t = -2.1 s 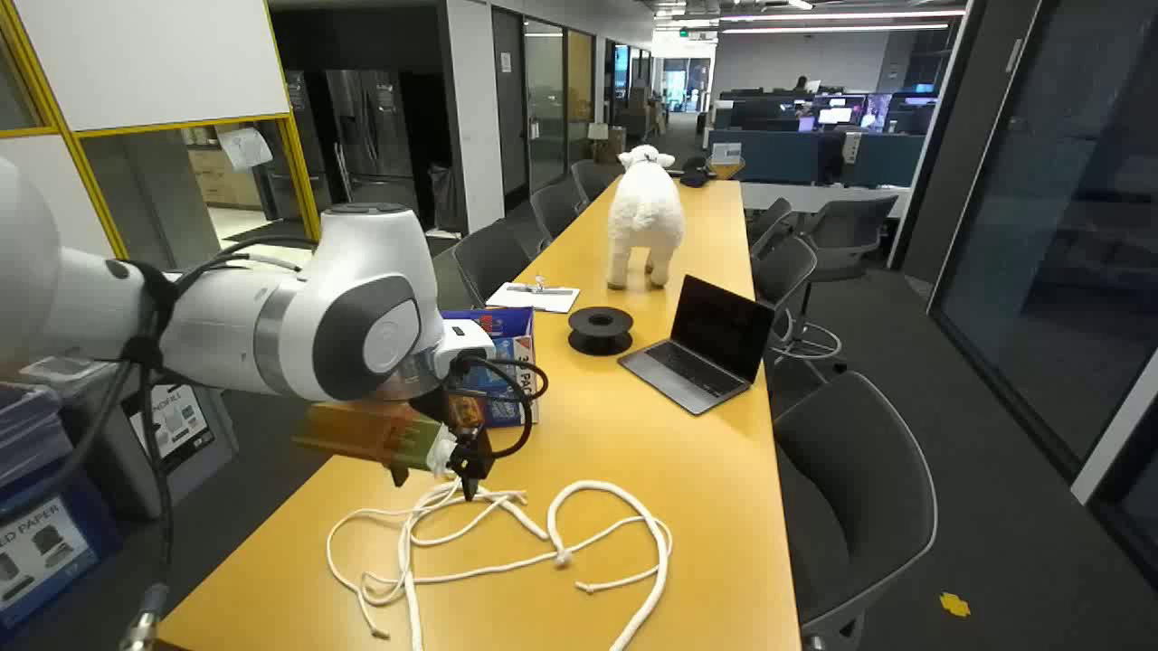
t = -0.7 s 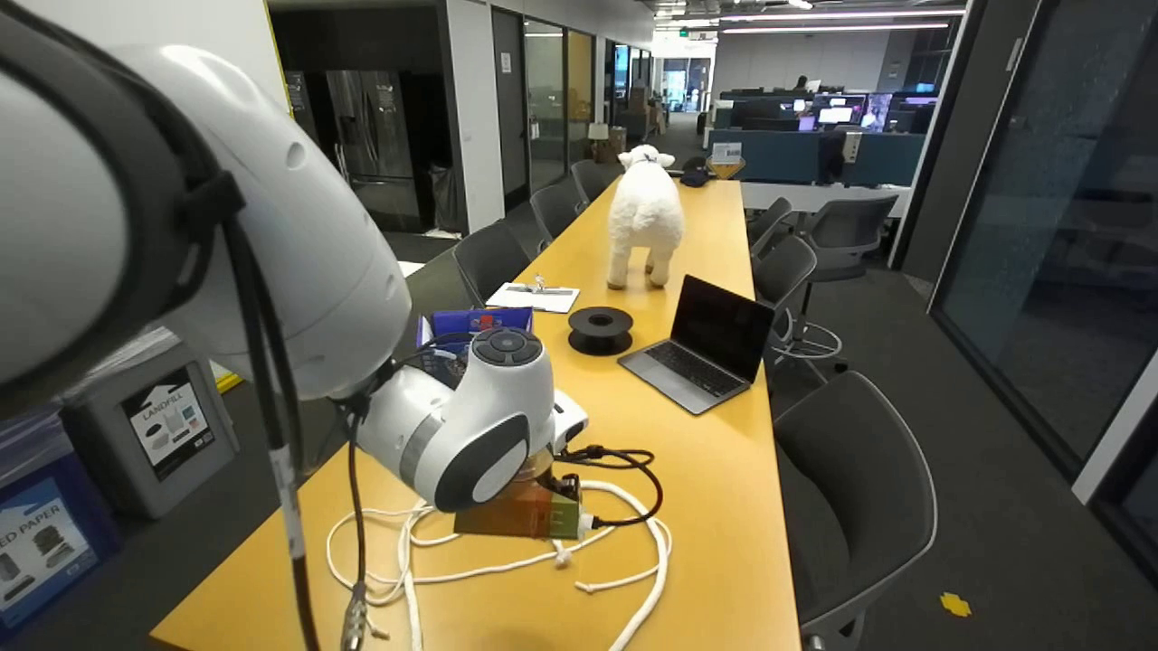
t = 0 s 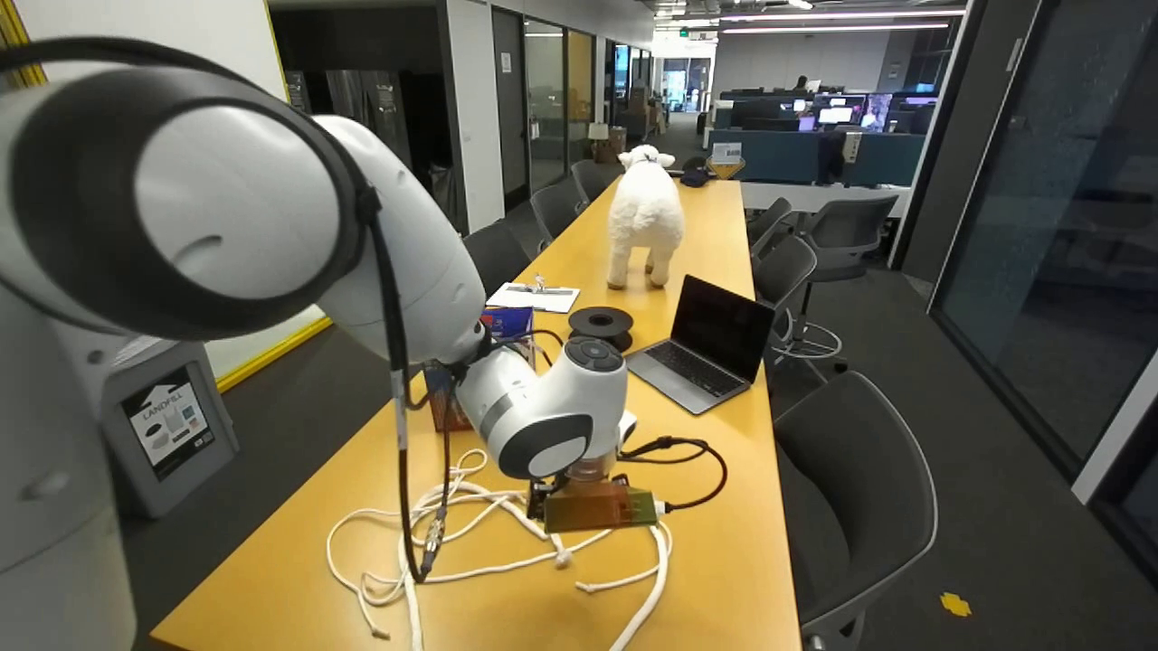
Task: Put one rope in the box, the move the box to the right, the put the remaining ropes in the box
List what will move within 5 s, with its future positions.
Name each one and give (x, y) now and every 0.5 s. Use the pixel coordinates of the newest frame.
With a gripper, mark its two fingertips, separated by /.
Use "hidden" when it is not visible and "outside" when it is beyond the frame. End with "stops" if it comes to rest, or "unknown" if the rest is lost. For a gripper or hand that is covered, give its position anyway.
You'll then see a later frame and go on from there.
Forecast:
short thick white rope: (617, 546) (620, 546) (629, 544) (638, 542) (646, 541) (646, 541) (647, 540) (648, 538) (639, 521) (623, 486) (604, 400)
gripper: (601, 522)/(546, 527) (662, 551)/(612, 556) (704, 529)/(657, 537) (706, 513)/(660, 520) (704, 518)/(658, 520) (701, 520)/(654, 521) (700, 522)/(656, 521) (687, 519)/(669, 518) (673, 513)/(667, 513) (646, 446)/(641, 444) (620, 343)/(616, 341)

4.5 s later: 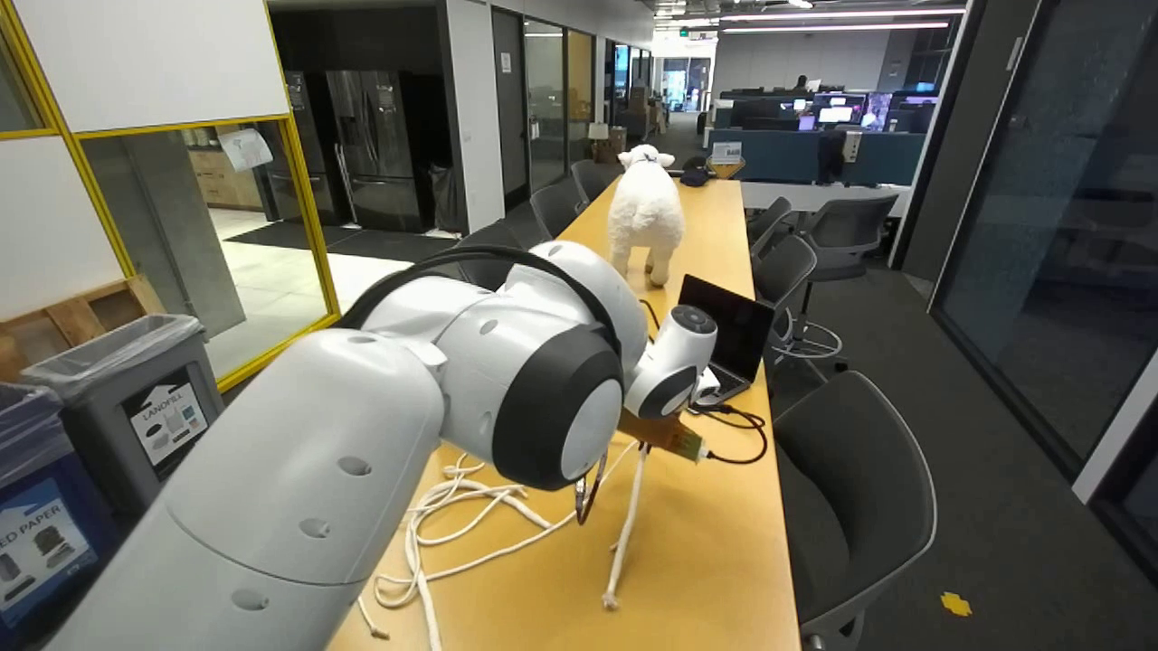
short thick white rope: (624, 492) (606, 405) (587, 319) (541, 267) (491, 253) (466, 267) (479, 278) (489, 279) (496, 275) (511, 266) (513, 272)
thick white rope: (451, 542) (462, 546) (473, 549) stops
gripper: (648, 453)/(643, 451) (621, 350)/(617, 347) (602, 267)/(598, 264) (557, 213)/(553, 211) (494, 208)/(490, 205) (481, 221)/(476, 219) (495, 233)/(491, 230) (502, 232)/(498, 230) (507, 223)/(503, 221) (521, 209)/(516, 207) (523, 216)/(519, 214)

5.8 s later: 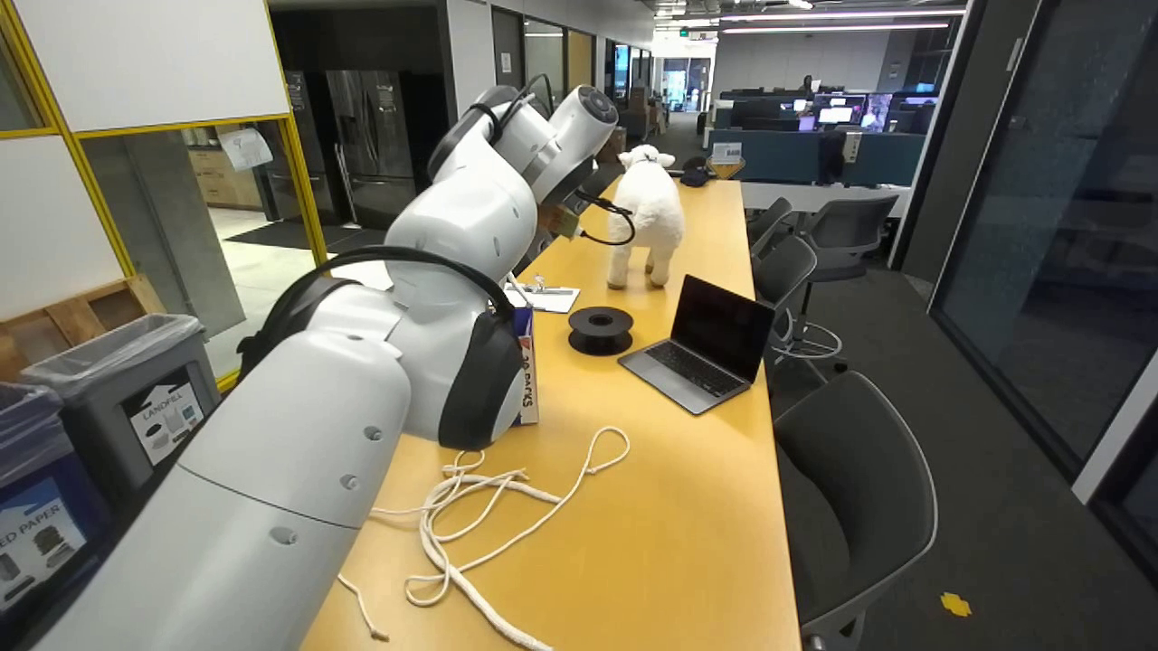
short thick white rope: (512, 289) (505, 299) (499, 320) (494, 341) (495, 357) (501, 360) (500, 358) (499, 356) (497, 356) (490, 367) (483, 375)
gripper: (516, 221)/(511, 219) (503, 213)/(499, 211) (493, 239)/(489, 237) (482, 263)/(478, 261) (475, 294)/(471, 292) (491, 305)/(487, 303) (496, 314)/(492, 313) (489, 317)/(486, 316) (482, 290)/(478, 289) (460, 303)/(456, 303) (444, 326)/(441, 326)

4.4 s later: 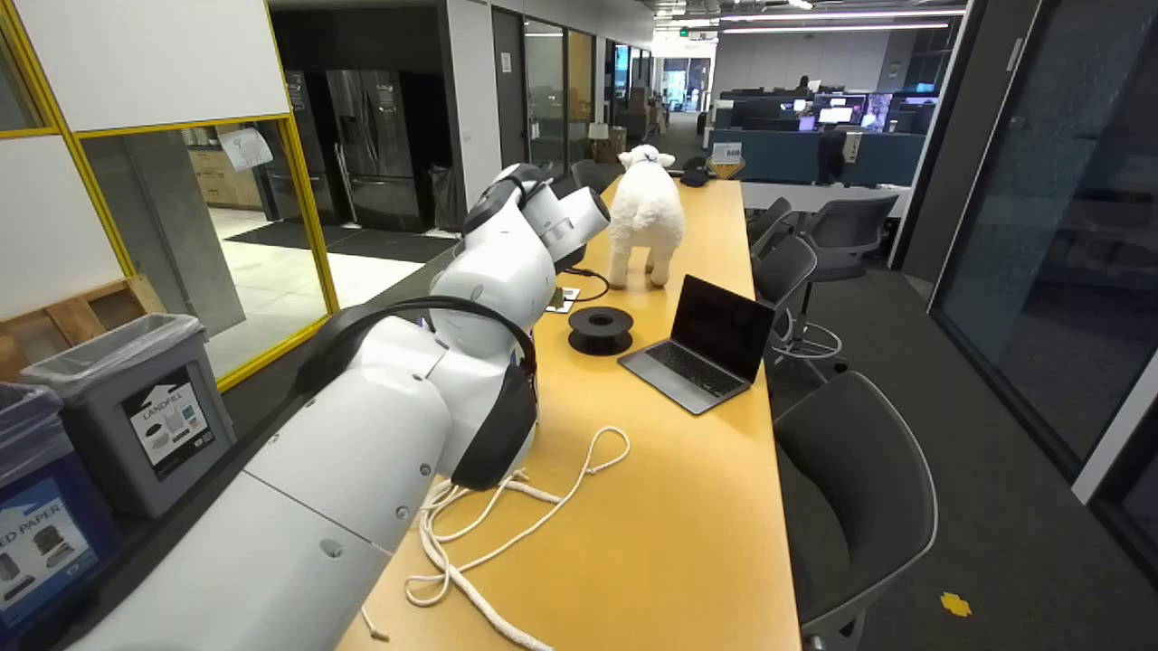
blue cardboard snack box: (481, 369) (476, 364) (479, 367) (481, 369) (481, 369) (481, 369) (481, 369) (480, 368) (481, 367) (486, 370) (504, 380)
gripper: (465, 298)/(461, 297) (446, 324)/(442, 323) (452, 327)/(441, 325) (485, 332)/(455, 332) (497, 330)/(465, 340) (504, 326)/(477, 338) (493, 340)/(471, 356) (483, 350)/(466, 368) (480, 360)/(474, 368) (471, 373)/(470, 374) (483, 398)/(483, 399)

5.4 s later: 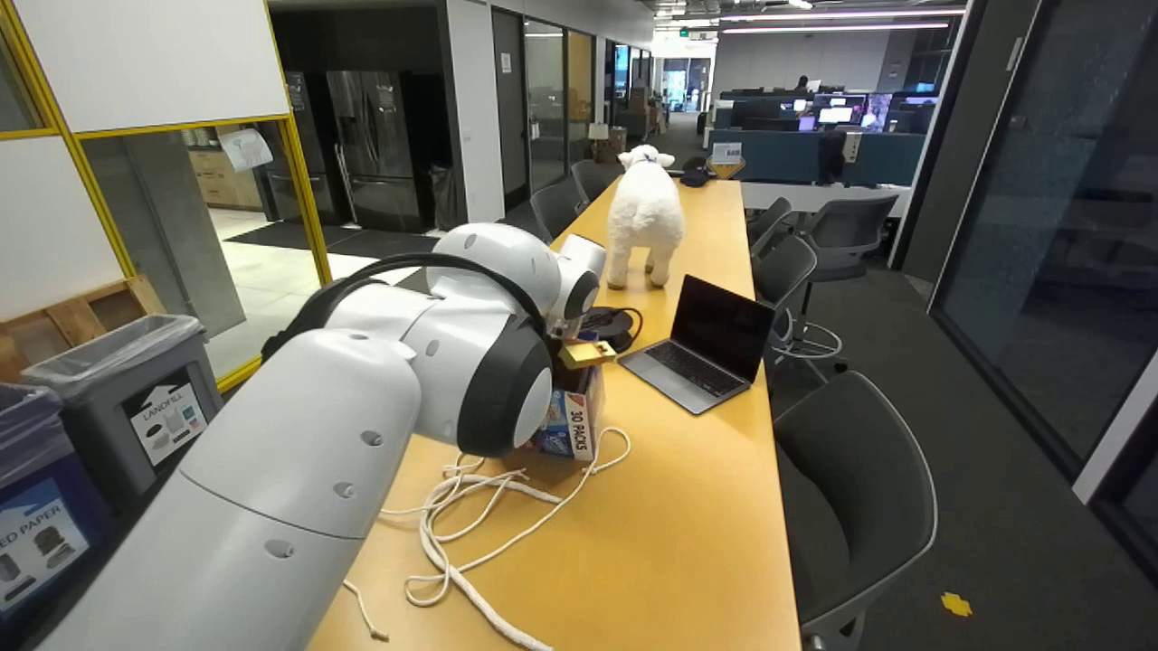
blue cardboard snack box: (541, 398) (583, 430) (601, 441) (614, 435) (621, 431) stops
long thin white rope: (469, 528) (480, 533) (485, 535) stops
gripper: (524, 414)/(523, 414) (554, 427)/(554, 427) (559, 431)/(558, 431) (569, 415)/(569, 415) (577, 411)/(568, 411) (617, 409)/(582, 406) (624, 386)/(577, 382) (621, 382)/(568, 379) (571, 460)/(519, 444) (581, 554)/(534, 524) (577, 560)/(535, 529)

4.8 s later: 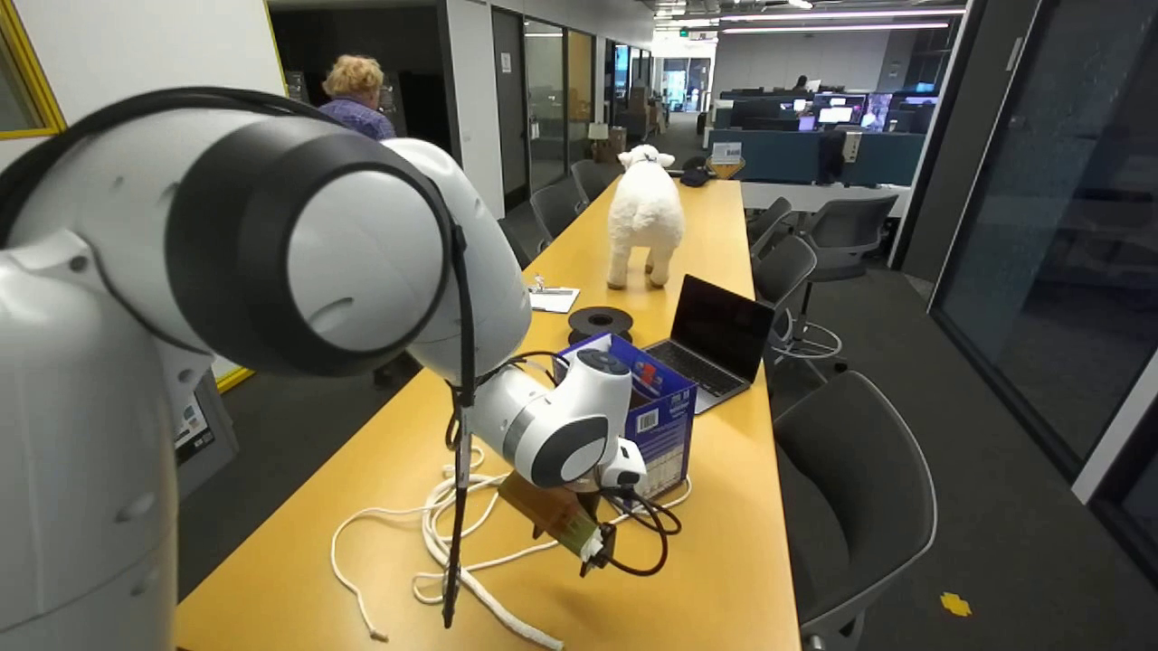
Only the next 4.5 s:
long thin white rope: (492, 535) (492, 535) (492, 535) (492, 535) (492, 535) (492, 535) (492, 535) (519, 527) (550, 517) (579, 508)
thick white rope: (480, 550) (480, 550) (480, 550) (480, 550) (480, 550) (480, 550) (480, 550) (518, 537) (563, 523) (604, 510)
gripper: (584, 570)/(539, 537) (574, 548)/(534, 520) (590, 551)/(550, 527) (597, 545)/(558, 521) (598, 548)/(560, 523) (592, 539)/(571, 526) (585, 534)/(580, 531) (619, 524)/(613, 520) (698, 452)/(692, 449) (735, 343)/(729, 340)

